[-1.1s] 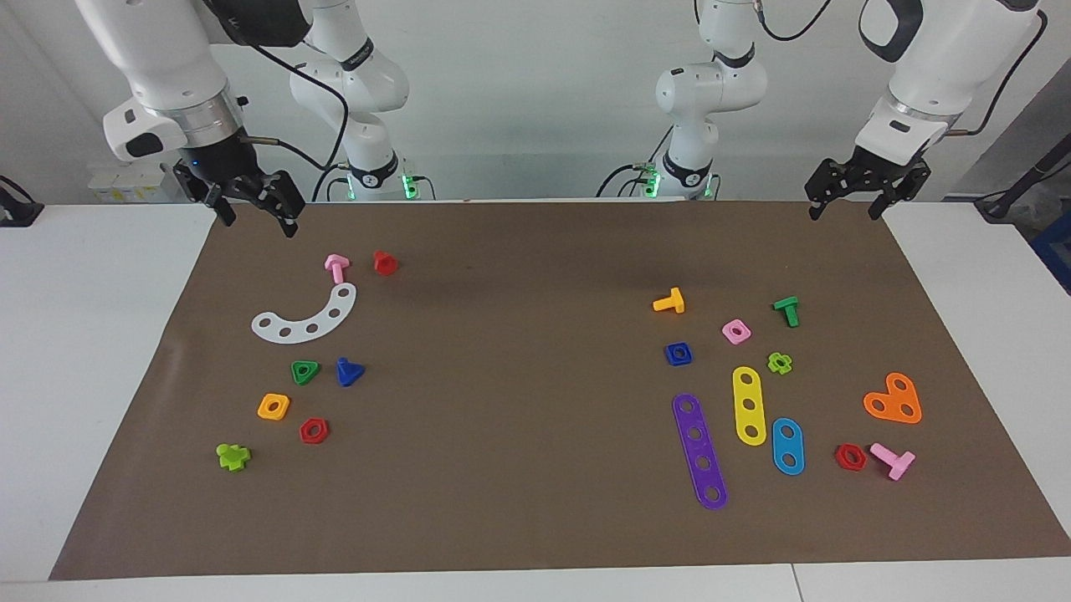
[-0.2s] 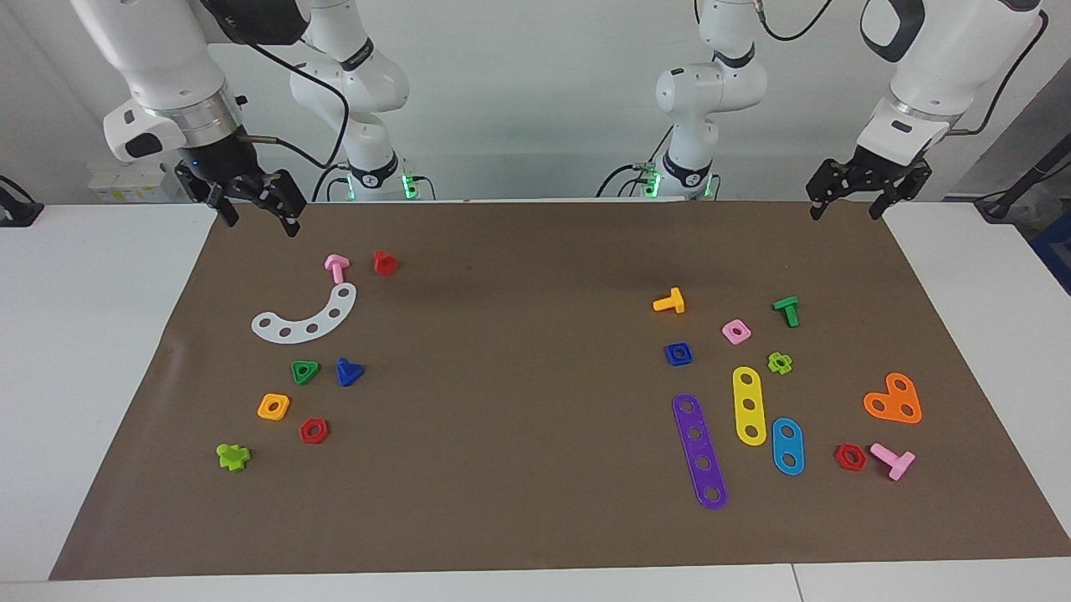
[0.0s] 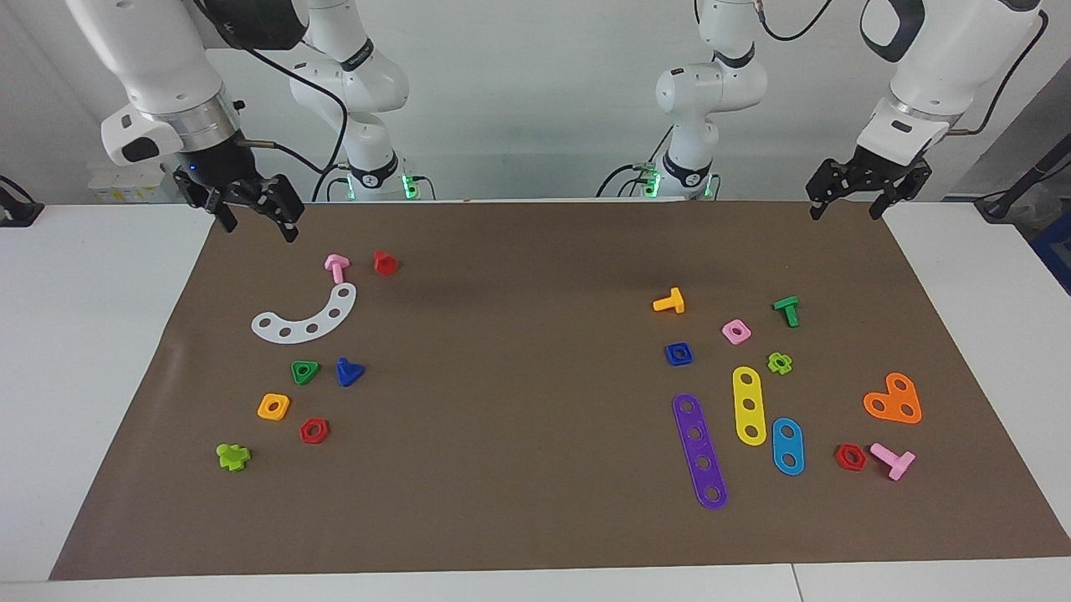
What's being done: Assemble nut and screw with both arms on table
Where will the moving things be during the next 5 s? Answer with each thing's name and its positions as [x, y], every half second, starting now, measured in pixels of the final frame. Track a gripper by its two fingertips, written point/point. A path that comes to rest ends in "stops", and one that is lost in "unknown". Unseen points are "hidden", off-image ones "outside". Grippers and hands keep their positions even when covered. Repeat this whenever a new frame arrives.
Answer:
blue triangular-head screw: [348, 371] [348, 371] [348, 371] [348, 371] [348, 371] [349, 371] [360, 370] [438, 356] [493, 338] [509, 338] [525, 339]
robot's left gripper: [819, 214]/[875, 212] [817, 221]/[869, 219] [788, 244]/[838, 242] [732, 298]/[777, 293] [696, 319]/[738, 312] [681, 348]/[719, 341] [668, 360]/[700, 351] [665, 360]/[691, 352] [667, 361]/[687, 354] [669, 360]/[688, 354] [680, 350]/[700, 343]
robot's right gripper: [233, 228]/[290, 237] [245, 287]/[300, 296] [267, 349]/[319, 358] [309, 364]/[356, 368] [324, 366]/[364, 369] [332, 368]/[360, 370] [345, 368]/[355, 369] [433, 351]/[442, 353] [489, 331]/[498, 333] [525, 326]/[535, 327] [536, 332]/[551, 335]

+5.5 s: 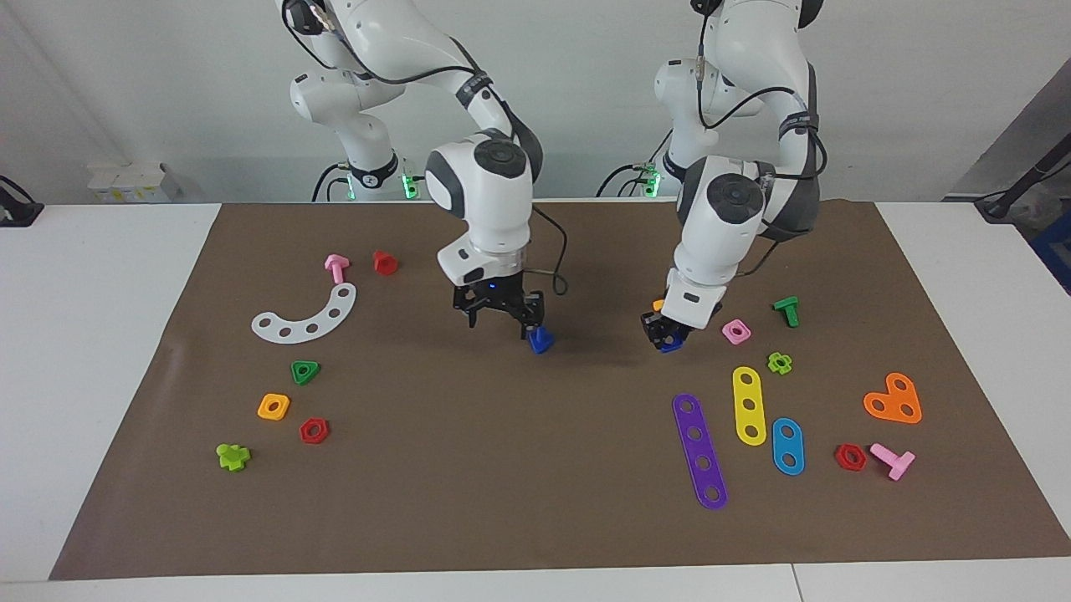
blue square nut: [668, 341] [587, 330] [551, 326] [542, 328] stops
robot's left gripper: [661, 345]/[682, 338] [575, 333]/[596, 327] [535, 330]/[555, 325] [528, 329]/[548, 323] [529, 332]/[548, 326] [522, 332]/[560, 320] [566, 334]/[608, 319] [680, 300]/[729, 293] [789, 272]/[839, 269] [818, 240]/[873, 235] [821, 235]/[877, 232]
robot's right gripper: [478, 326]/[525, 337] [367, 303]/[415, 313] [269, 273]/[321, 284] [235, 238]/[291, 250] [243, 231]/[298, 243] stops

